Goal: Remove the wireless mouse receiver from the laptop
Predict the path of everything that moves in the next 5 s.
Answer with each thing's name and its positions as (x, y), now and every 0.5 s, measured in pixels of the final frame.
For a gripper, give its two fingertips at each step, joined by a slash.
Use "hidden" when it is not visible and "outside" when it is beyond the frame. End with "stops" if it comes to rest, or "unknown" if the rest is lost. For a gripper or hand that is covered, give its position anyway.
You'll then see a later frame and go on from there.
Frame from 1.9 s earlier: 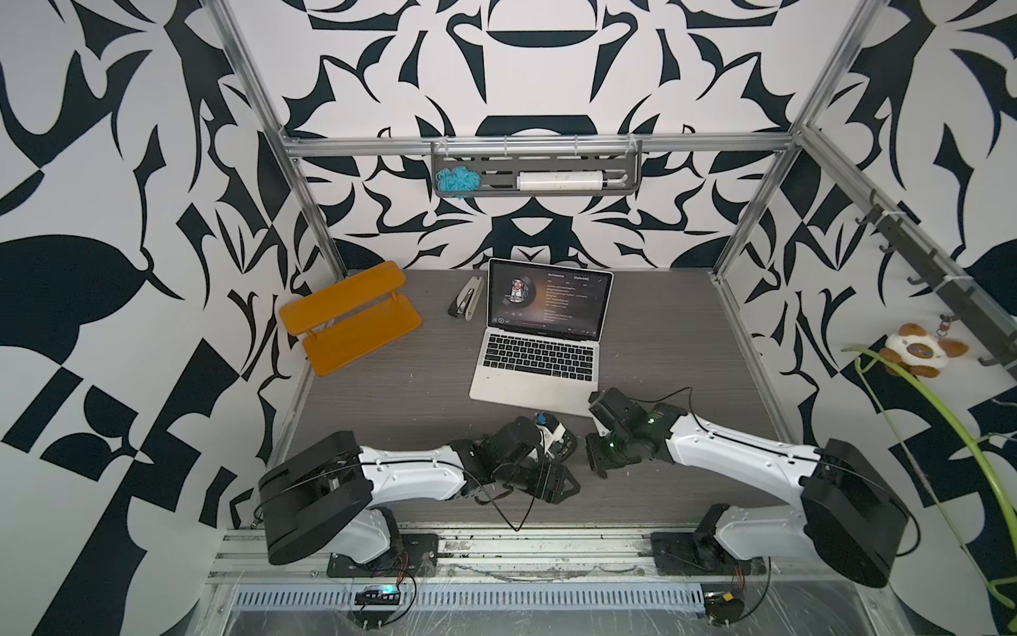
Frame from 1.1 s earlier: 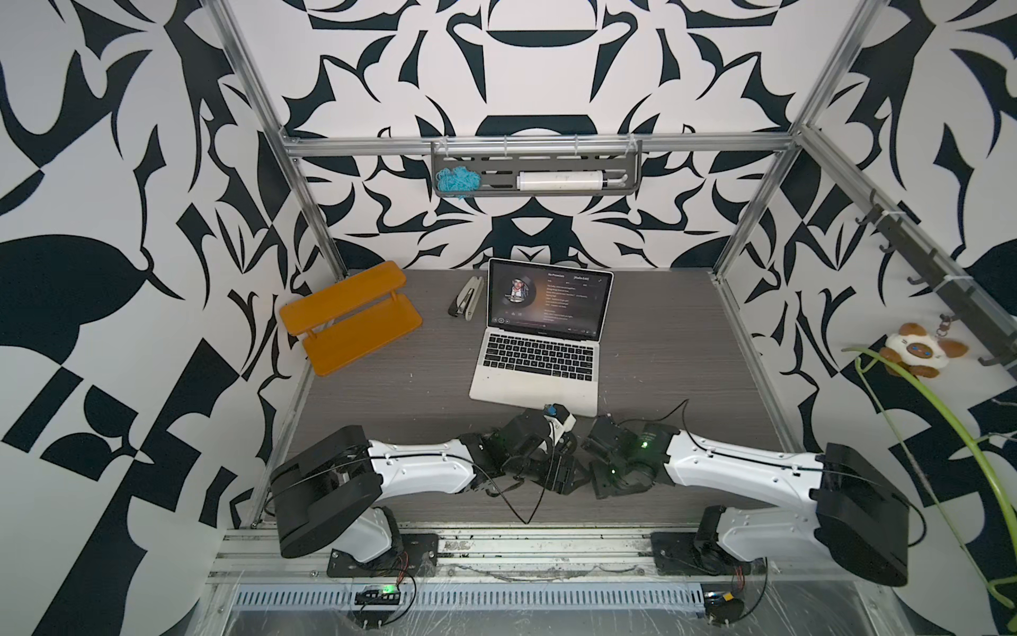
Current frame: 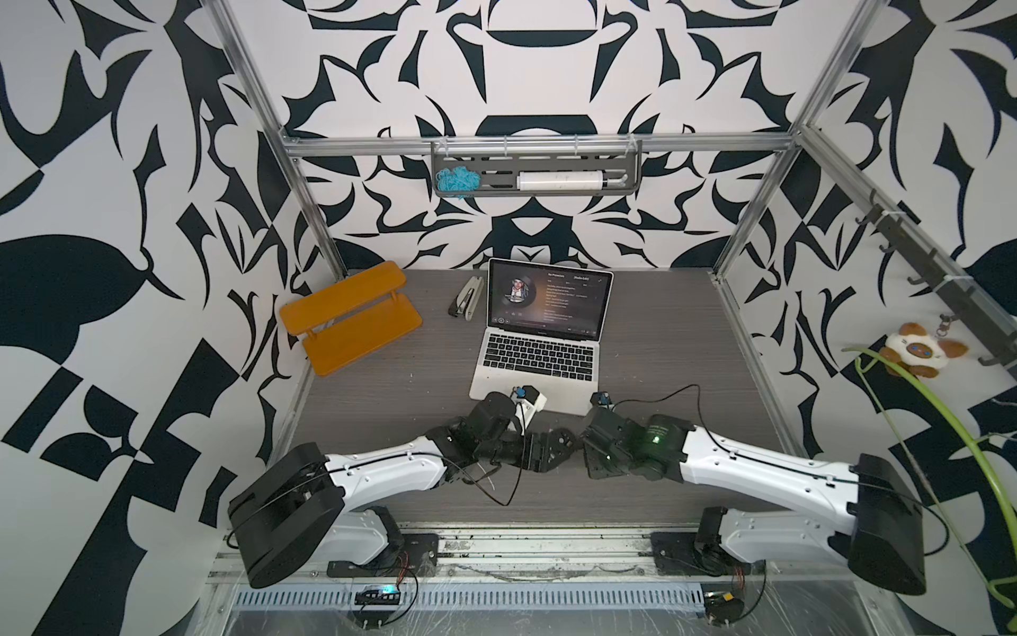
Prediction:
dark mouse battery cover: hidden hidden hidden hidden (559, 417) (557, 425) (554, 431) (553, 432) (551, 431) (547, 425) (558, 386)
robot's left gripper: (549, 449)/(568, 455) (563, 429)/(576, 430) (568, 431)/(572, 431) (557, 420)/(558, 420) (560, 413)/(561, 413) (554, 425)/(554, 425) (551, 432)/(552, 431) (549, 431)/(550, 431) (547, 426)/(547, 425) (544, 421)/(545, 418) (514, 389)/(524, 394)
robot's right gripper: (592, 459)/(598, 458) (573, 449)/(578, 448) (572, 444)/(577, 443) (568, 432)/(592, 427) (565, 398)/(569, 398) (562, 414)/(560, 413) (554, 421)/(554, 421) (554, 426)/(552, 425) (555, 434)/(554, 433) (550, 433)/(549, 433) (562, 396)/(562, 396)

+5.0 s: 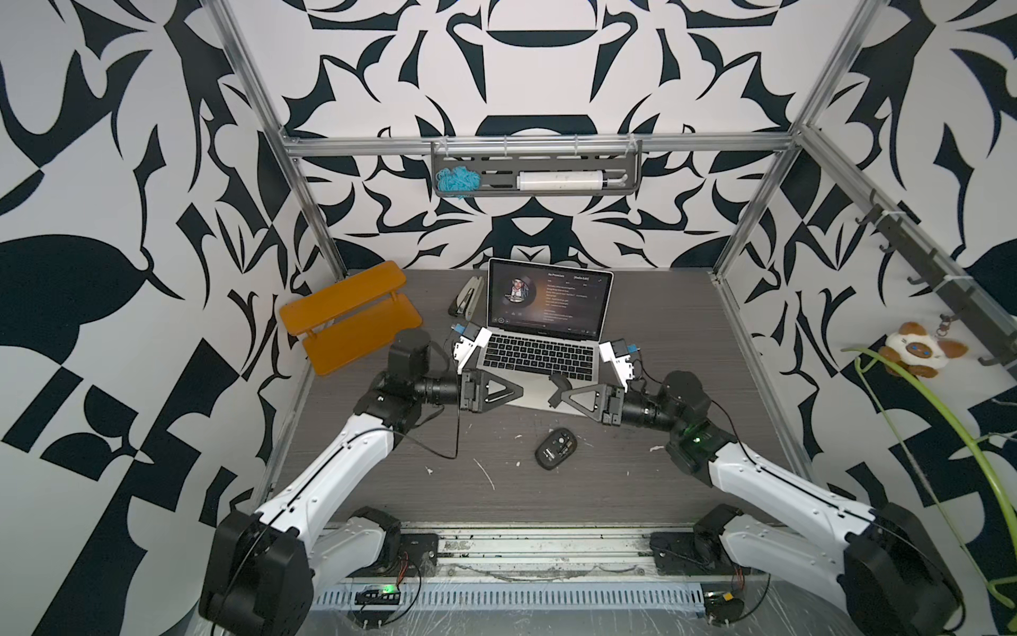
dark mouse battery cover: (559, 386) (544, 378) (546, 370) (547, 374) (556, 390) (555, 391) (560, 393) (586, 397) (590, 399) (589, 403) (588, 411)
robot's left gripper: (514, 388)/(523, 393) (538, 378)/(543, 383) (540, 381)/(542, 384) (543, 388)/(543, 388) (545, 405)/(545, 405) (545, 406)/(545, 406) (544, 402)/(547, 407) (539, 441)/(562, 465) (537, 442)/(563, 476) (540, 443)/(565, 475) (548, 446)/(564, 467)
robot's right gripper: (563, 397)/(563, 397) (545, 391)/(545, 391) (549, 382)/(549, 382) (547, 387)/(547, 386) (553, 382)/(553, 380) (552, 402)/(552, 401) (559, 397)/(559, 397) (595, 388)/(596, 388) (594, 397)/(595, 397) stops

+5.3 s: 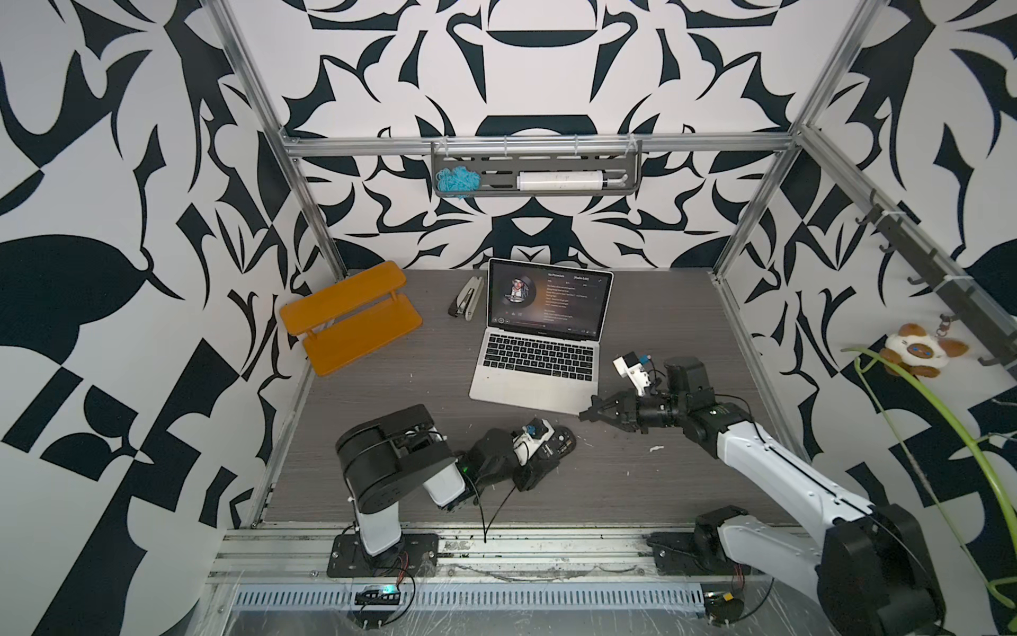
dark mouse battery cover: (588, 415) (586, 433) (586, 442) (586, 440) (591, 439) (588, 437) (585, 436) (581, 447) (581, 443) (588, 433) (584, 442)
robot's left gripper: (543, 441)/(557, 461) (553, 452)/(563, 471) (553, 453)/(562, 473) (552, 451)/(561, 471) (557, 448)/(566, 468) (559, 444)/(569, 464) (544, 456)/(556, 475) (548, 461)/(561, 479) (553, 456)/(565, 476) (546, 447)/(557, 468) (549, 448)/(559, 469)
robot's right gripper: (590, 412)/(591, 413) (580, 453)/(581, 453) (580, 451)/(581, 451) (579, 450)/(580, 451) (583, 449)/(584, 449) (588, 447)/(588, 447) (590, 431)/(590, 431) (576, 460)/(576, 460) (579, 439)/(579, 439) (583, 440)/(584, 440) (579, 450)/(579, 450)

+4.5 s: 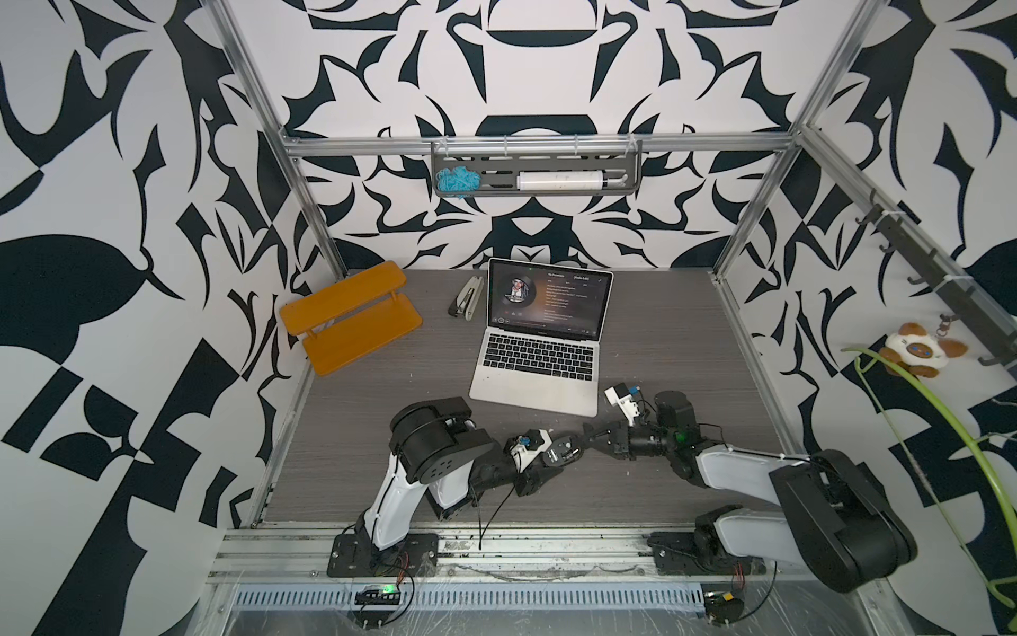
black wireless mouse: (563, 450) (564, 449) (564, 445) (567, 446) (566, 446) (568, 446) (566, 446) (569, 446) (576, 455) stops
robot's left gripper: (546, 447)/(557, 468) (549, 448)/(559, 469) (553, 451)/(558, 463) (551, 440)/(567, 475) (547, 438)/(568, 468) (524, 430)/(551, 458) (533, 414)/(560, 439) (541, 425)/(562, 453) (561, 441)/(581, 470) (568, 445)/(585, 477) (562, 446)/(575, 485)
robot's right gripper: (583, 440)/(584, 440) (579, 450)/(579, 450) (579, 448)/(579, 449) (580, 438)/(580, 438) (583, 431)/(583, 430) (587, 426)/(587, 426) (591, 422)/(592, 422) (596, 421)/(596, 421) (595, 428)/(596, 428) (599, 435)/(599, 435) (601, 436)/(602, 436)

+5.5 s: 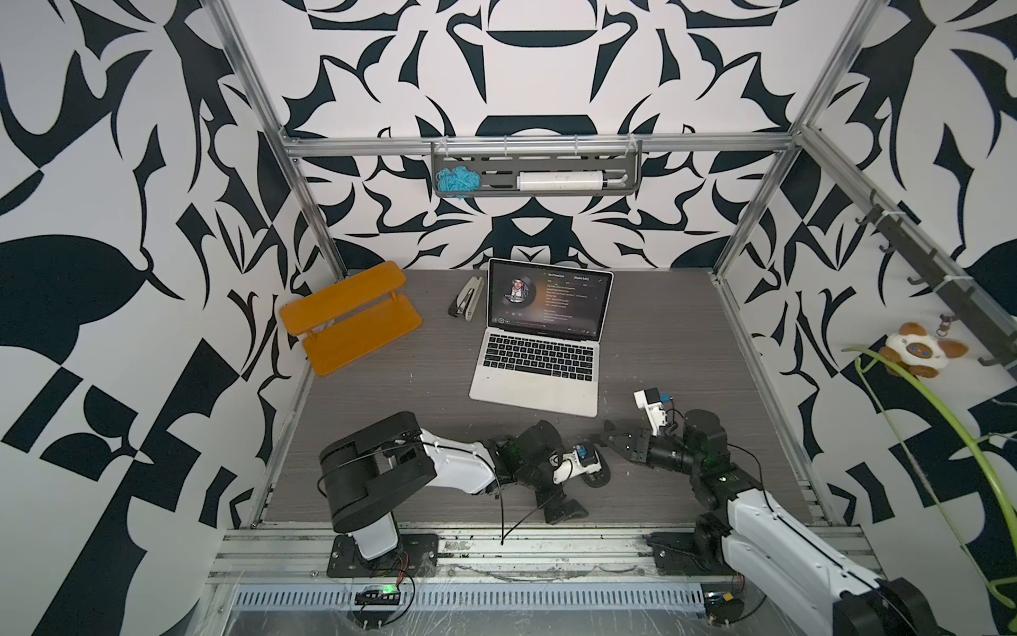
robot's left gripper: (575, 470)/(585, 511) (564, 458)/(577, 500) (555, 444)/(558, 488) (579, 442)/(570, 483) (589, 442)/(578, 482) (591, 444)/(581, 485) (594, 446)/(588, 489) (594, 450)/(588, 492) (589, 453)/(585, 490) (586, 457)/(585, 484) (567, 449)/(570, 476)

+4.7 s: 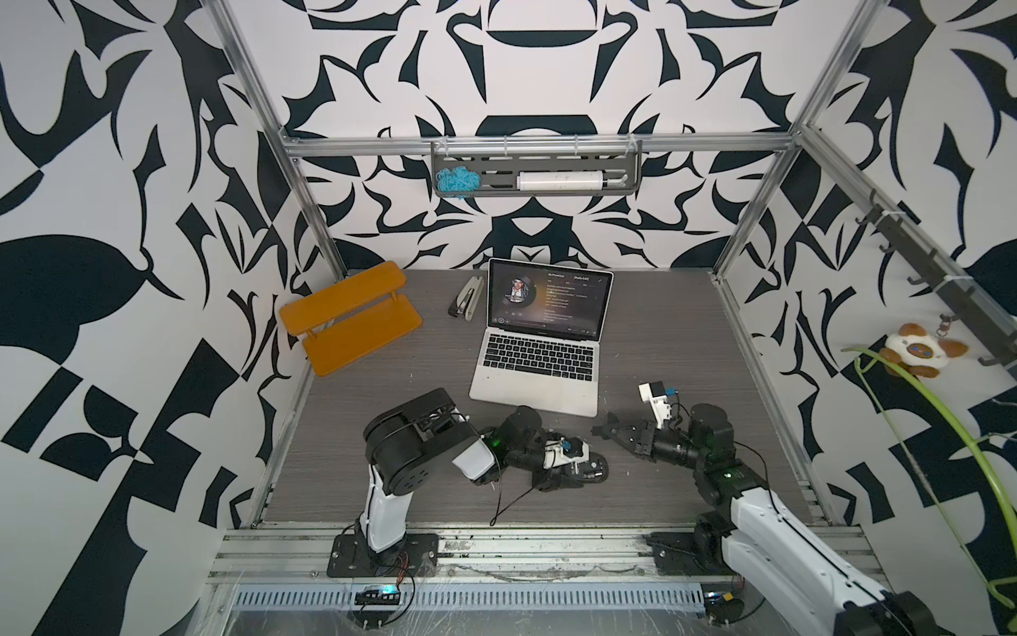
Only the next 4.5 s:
black wireless mouse: (585, 467) (570, 463) (555, 464) stops
dark mouse battery cover: (610, 423) (598, 433) (585, 444) (579, 451) (573, 455) (569, 455) stops
robot's left gripper: (580, 455)/(581, 482) (554, 458)/(558, 484) (547, 451)/(554, 476) stops
robot's right gripper: (605, 429)/(605, 429) (589, 438)/(589, 438) (581, 451)/(581, 451) (575, 461)/(576, 461) (568, 460)/(568, 460) (566, 461)/(567, 461) (565, 458)/(572, 459) (561, 457)/(569, 458) (563, 455)/(572, 456) (566, 454)/(577, 455)

